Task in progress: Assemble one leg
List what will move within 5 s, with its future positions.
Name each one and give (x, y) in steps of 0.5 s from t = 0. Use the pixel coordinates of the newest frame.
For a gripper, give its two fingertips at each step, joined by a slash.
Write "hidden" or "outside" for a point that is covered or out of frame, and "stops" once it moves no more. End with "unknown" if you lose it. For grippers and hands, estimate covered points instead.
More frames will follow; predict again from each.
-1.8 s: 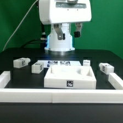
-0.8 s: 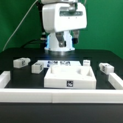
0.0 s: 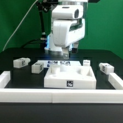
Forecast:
white square tabletop: (70, 77) (70, 77) (70, 77) (70, 77) (70, 77) (68, 77) (67, 77) (70, 78) (76, 81) (83, 83) (91, 84)
gripper: (67, 58)/(73, 54) (74, 62)/(76, 59) (75, 64)/(77, 60) (75, 67)/(76, 63) (74, 73)/(76, 68) (76, 72)/(77, 70) (76, 71)/(76, 71) (76, 71)/(76, 71) (77, 72)/(77, 71) (83, 76)/(83, 75) (92, 77)/(91, 76)

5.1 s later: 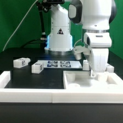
gripper: (92, 77)/(92, 76) (93, 78)/(91, 75) (93, 80)/(90, 73) (95, 70)/(93, 65) (97, 66)/(98, 61) (95, 66)/(107, 63) (98, 66)/(114, 64) (100, 65)/(115, 64) (99, 66)/(114, 65) (99, 67)/(114, 67) (100, 70)/(115, 70)

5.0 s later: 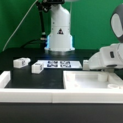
white table leg with tags: (107, 68) (106, 68) (105, 66) (105, 59) (105, 56) (103, 53) (105, 52) (103, 54) (105, 56) (108, 59) (113, 61)
gripper: (100, 70)/(115, 70) (104, 70)/(112, 70) (105, 70)/(111, 70) (103, 58)/(110, 57) (105, 56)/(112, 56) (100, 53)/(108, 52) (103, 47)/(110, 47) (99, 48)/(106, 47) (101, 48)/(109, 48) (107, 54)/(116, 53) (108, 54)/(116, 53)

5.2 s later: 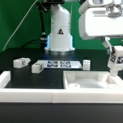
white table leg with tags: (117, 61) (117, 65) (115, 69) (116, 71) (115, 73) stops
gripper: (112, 53)/(121, 52) (114, 59)/(122, 58) (111, 62)/(120, 62) (112, 66)/(121, 65) (111, 66)/(120, 65) (108, 66)/(120, 65) (104, 66)/outside (105, 65)/outside (105, 67)/outside (105, 65)/outside (108, 66)/outside

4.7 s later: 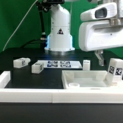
gripper: (105, 65)/outside (109, 66)/outside (113, 65)/(122, 64) (111, 65)/(122, 64) (108, 65)/(119, 64) (111, 65)/(119, 65) (109, 65)/(121, 65) (107, 67)/outside (106, 69)/outside (105, 70)/outside (106, 69)/(122, 67)

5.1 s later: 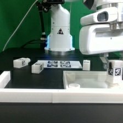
gripper: (108, 69)/(121, 67) (110, 69)/(119, 68) (108, 69)/(119, 68) (109, 69)/(117, 69) (109, 68)/(114, 69) (108, 68)/(119, 70) (105, 66)/outside (105, 66)/outside (103, 68)/outside (108, 68)/(121, 67) (109, 68)/(120, 68)

